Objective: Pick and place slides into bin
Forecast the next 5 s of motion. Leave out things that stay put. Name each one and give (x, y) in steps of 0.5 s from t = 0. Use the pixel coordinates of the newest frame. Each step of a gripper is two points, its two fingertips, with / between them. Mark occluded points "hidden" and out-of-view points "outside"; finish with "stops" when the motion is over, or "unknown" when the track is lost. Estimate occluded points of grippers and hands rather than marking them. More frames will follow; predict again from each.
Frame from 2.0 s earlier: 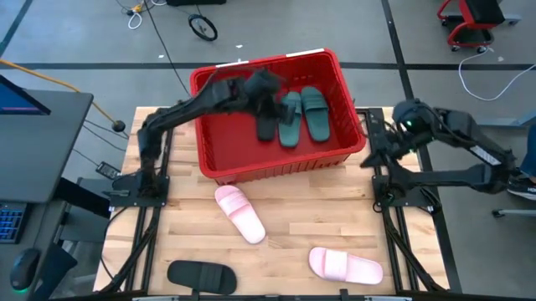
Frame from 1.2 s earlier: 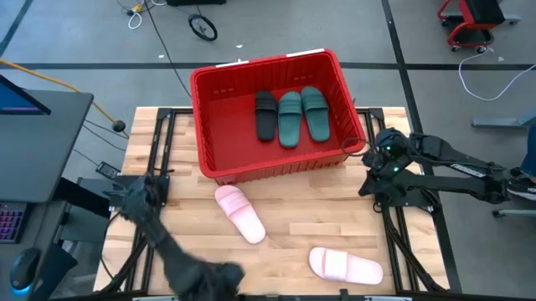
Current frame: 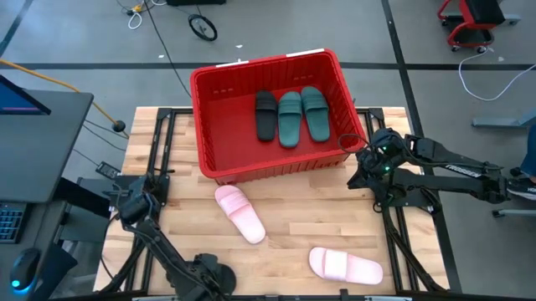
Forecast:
black slide sandal: (202, 277) (201, 278) (202, 284) (223, 269) (249, 249) (262, 209) (259, 127) (251, 102) (240, 111) (234, 118) (237, 120)
robot's left gripper: (197, 282)/(207, 284) (191, 286)/(202, 288) (200, 296)/(210, 299) (225, 284)/(226, 285) (259, 259)/(259, 259) (290, 227)/(290, 228) (279, 141)/(279, 141) (266, 92)/(267, 92) (249, 104)/(250, 104) (246, 110)/(247, 109) (246, 109)/(252, 104)

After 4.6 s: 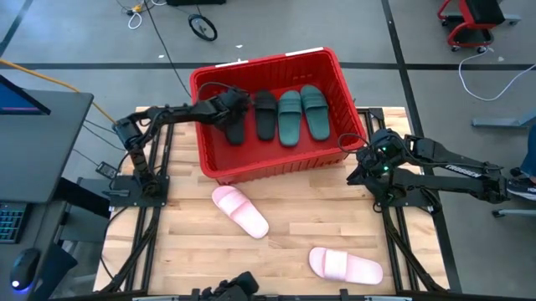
pink slide sandal: (345, 266) (345, 266) (345, 266) (345, 266) (345, 266) (345, 266) (343, 266) (341, 266) (333, 255) (329, 182) (294, 141)
robot's left gripper: (243, 112)/(245, 111) (249, 105)/(255, 100) (292, 76)/(297, 75) (315, 102)/(317, 109) (314, 147)/(314, 154) (311, 174)/(311, 182) (311, 176)/(310, 184) (311, 176)/(310, 183) (311, 170)/(311, 176) (303, 143)/(303, 145) (294, 117)/(294, 118)
robot's right gripper: (347, 184)/(346, 180) (346, 183)/(347, 180) (357, 204)/(356, 202) (357, 223)/(351, 221) (362, 279)/(363, 275) (341, 268)/(345, 265) (351, 275)/(355, 271) (337, 269)/(344, 263) (332, 266)/(333, 265) (342, 174)/(341, 174) (295, 139)/(295, 139)

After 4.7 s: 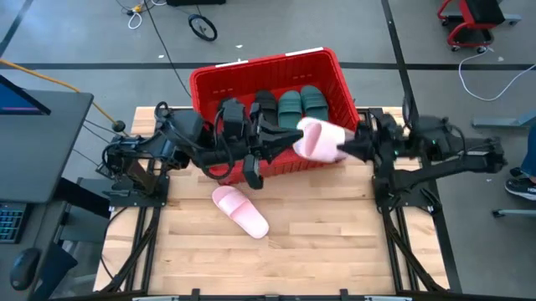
pink slide sandal: (328, 142) (271, 140) (254, 154) (249, 156) stops
pink slide sandal: (240, 212) (240, 212) (240, 212) (240, 212) (240, 212) (240, 212) (240, 212) (240, 212) (238, 212) (277, 214) (292, 138)
robot's left gripper: (302, 133)/(302, 134) (271, 97)/(271, 98) (243, 71)/(245, 74) (247, 79)/(249, 82) (252, 91)/(254, 94) (242, 168)/(247, 174) (246, 201)/(257, 205) (234, 205)/(242, 210) (225, 203)/(229, 206) (260, 218)/(260, 218) (279, 120)/(279, 120)
robot's right gripper: (336, 148)/(336, 147) (270, 138)/(270, 138) (250, 155)/(251, 155) (245, 154)/(248, 151) (259, 138)/(261, 135) (327, 166)/(323, 159) (332, 201)/(327, 193) (333, 214)/(327, 206) (331, 211)/(324, 202) (329, 203)/(323, 193) (340, 197)/(332, 187)

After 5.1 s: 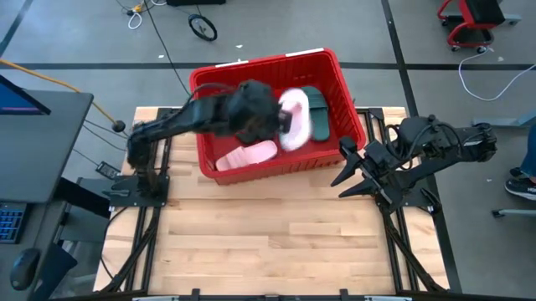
pink slide sandal: (294, 120) (316, 129) (318, 139) (317, 145) stops
robot's left gripper: (280, 107)/(280, 107) (305, 122)/(305, 122) (309, 140)/(309, 140) (306, 147)/(306, 147) (302, 138)/(308, 134) (289, 139)/(296, 137) (326, 122)/(327, 122) (331, 123)/(331, 123) (302, 74)/(302, 75) (272, 71)/(272, 72) (271, 78)/(272, 78)
robot's right gripper: (340, 197)/(332, 187) (340, 196)/(333, 187) (342, 202)/(335, 194) (345, 207)/(339, 199) (353, 205)/(346, 197) (375, 198)/(367, 190) (366, 188)/(360, 179) (342, 149)/(345, 142) (348, 134)/(350, 132) (336, 144)/(336, 144) (330, 146)/(330, 146)

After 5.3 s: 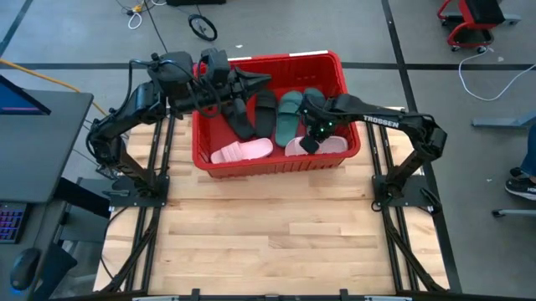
robot's left gripper: (271, 77)/(271, 78) (271, 78)/(271, 79) (272, 82)/(273, 83) (273, 84)/(273, 85) (273, 86)/(273, 86) (274, 92)/(274, 92) (274, 94)/(274, 95) (253, 118)/(253, 119) (197, 127)/(198, 130) (183, 138)/(183, 141) (195, 165)/(194, 168)
robot's right gripper: (316, 139)/(316, 139) (323, 128)/(323, 128) (333, 141)/(333, 141) (328, 137)/(328, 137) (336, 129)/(336, 129) (331, 136)/(331, 136) (338, 128)/(338, 128) (355, 141)/(356, 140) (383, 146)/(383, 145) (404, 151)/(404, 150) (388, 160)/(387, 160)

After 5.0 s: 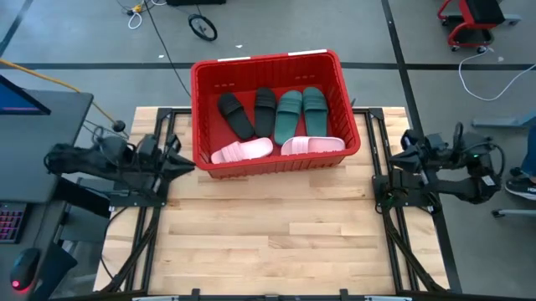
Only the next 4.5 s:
robot's left gripper: (195, 165)/(194, 168) (189, 170)/(187, 173) (196, 176)/(195, 178) stops
robot's right gripper: (388, 160)/(387, 160) (378, 162)/(378, 161) (360, 165)/(360, 164) (347, 169)/(346, 169) stops

